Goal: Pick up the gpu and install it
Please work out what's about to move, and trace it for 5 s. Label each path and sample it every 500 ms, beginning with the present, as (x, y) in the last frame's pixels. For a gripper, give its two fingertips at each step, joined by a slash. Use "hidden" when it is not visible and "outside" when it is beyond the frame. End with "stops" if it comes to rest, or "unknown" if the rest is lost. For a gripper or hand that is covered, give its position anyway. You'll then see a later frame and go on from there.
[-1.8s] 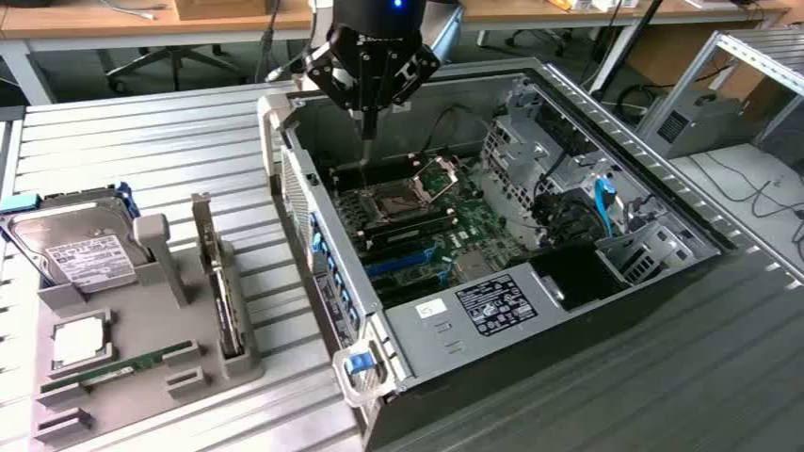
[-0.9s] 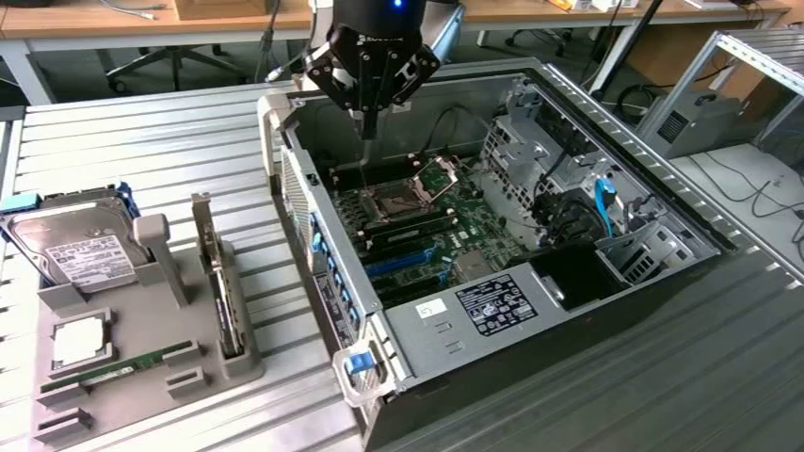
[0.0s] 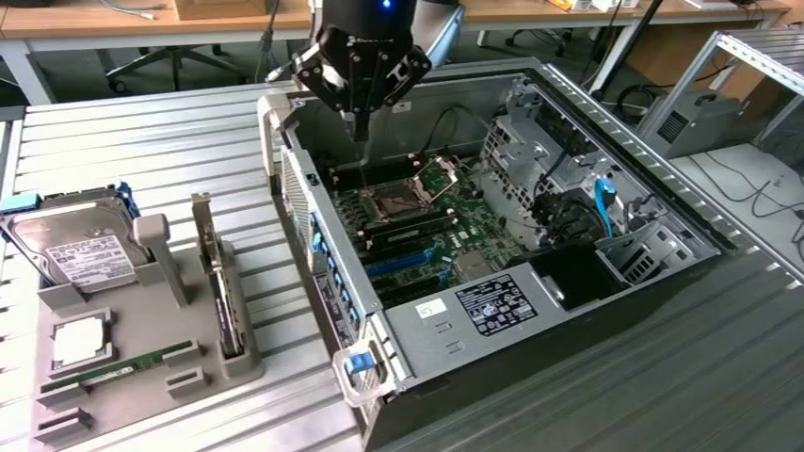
black two-finger gripper: (357, 141)/(364, 141) (349, 142)/(356, 142) (338, 145)/(346, 143) (327, 147)/(334, 146) (312, 149)/(320, 148) (298, 152)/(307, 151) (284, 154)/(293, 153) (264, 157)/(273, 156) (251, 160)/(260, 159) (237, 163)/(247, 161) (223, 165)/(233, 164)

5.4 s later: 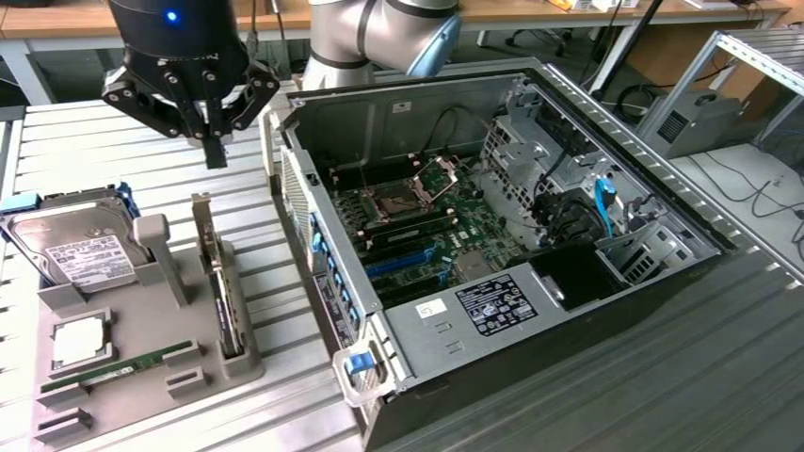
black two-finger gripper: (212, 168)/(222, 167) (201, 171)/(211, 170) (196, 177)/(206, 175) (197, 185)/(207, 183) (197, 195)/(209, 194) (197, 202)/(209, 201) (192, 206)/(204, 205) (188, 210)/(200, 209) stops

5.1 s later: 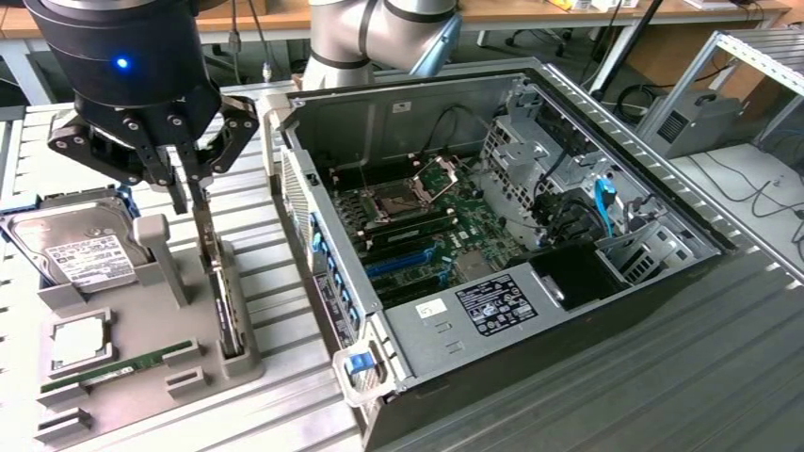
black two-finger gripper: (182, 212)/(201, 210) (170, 214)/(212, 207) (164, 217)/(219, 207) (166, 223)/(221, 213) (170, 231)/(222, 221) (172, 237)/(224, 227) (175, 243)/(225, 234) (177, 247)/(227, 239) (179, 252)/(228, 243) (180, 256)/(229, 247) (182, 259)/(230, 251)

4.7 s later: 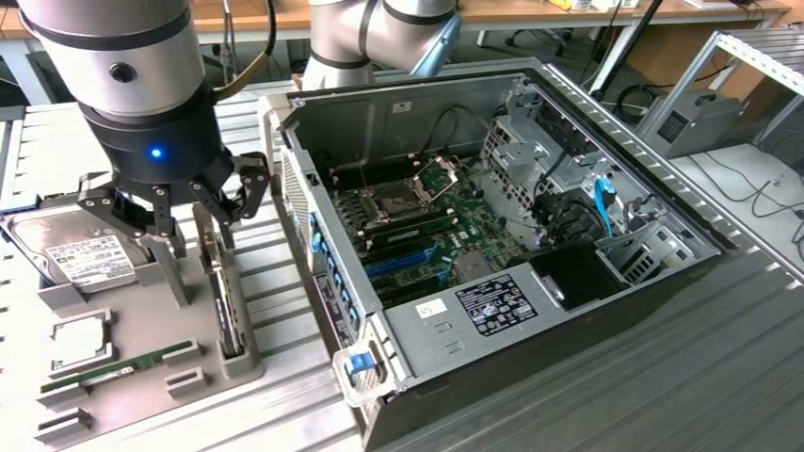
black two-finger gripper: (181, 257)/(230, 249) (183, 261)/(231, 252) (185, 264)/(232, 255) (187, 268)/(233, 259) (188, 272)/(234, 264) (188, 274)/(234, 264) (188, 275)/(234, 265) (188, 275)/(234, 265) (189, 278)/(235, 268) (191, 280)/(236, 270) (192, 285)/(237, 275)

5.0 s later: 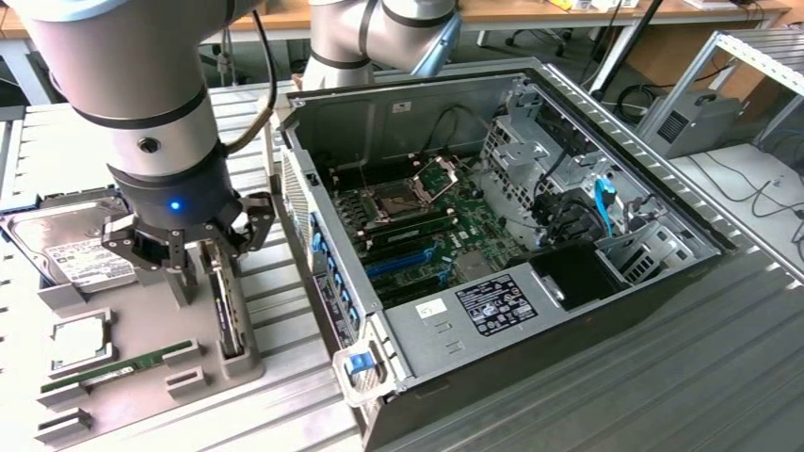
black two-finger gripper: (192, 285)/(237, 275) (194, 289)/(238, 280) (196, 294)/(239, 285) (198, 299)/(240, 289) (199, 302)/(242, 292) (200, 304)/(242, 293) (200, 306)/(243, 296) (201, 309)/(243, 299) stops

